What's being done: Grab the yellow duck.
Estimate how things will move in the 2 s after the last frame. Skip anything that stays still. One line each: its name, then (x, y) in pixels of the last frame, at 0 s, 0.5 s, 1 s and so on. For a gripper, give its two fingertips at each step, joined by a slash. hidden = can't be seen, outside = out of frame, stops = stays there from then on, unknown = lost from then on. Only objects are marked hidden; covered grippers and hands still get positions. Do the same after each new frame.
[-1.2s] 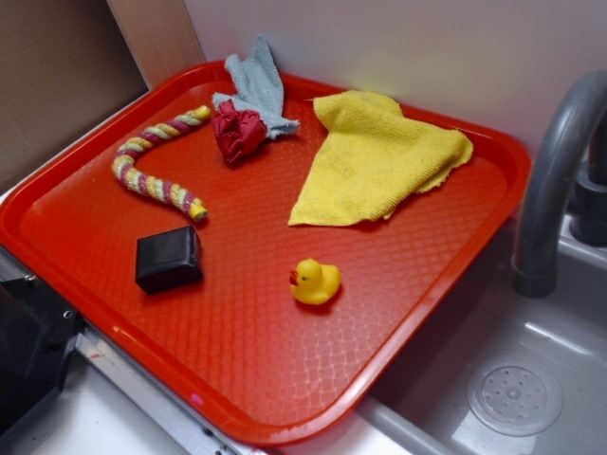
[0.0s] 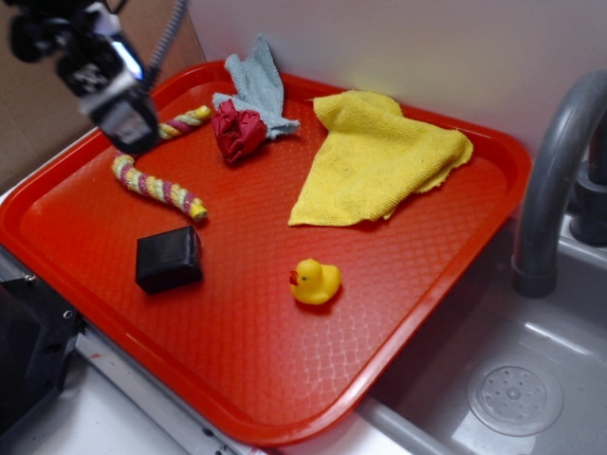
robot's right gripper: (156, 82)/(165, 127) (265, 176)/(273, 236) (306, 227)/(314, 292) (333, 269)/(337, 336) (333, 270)/(335, 319)

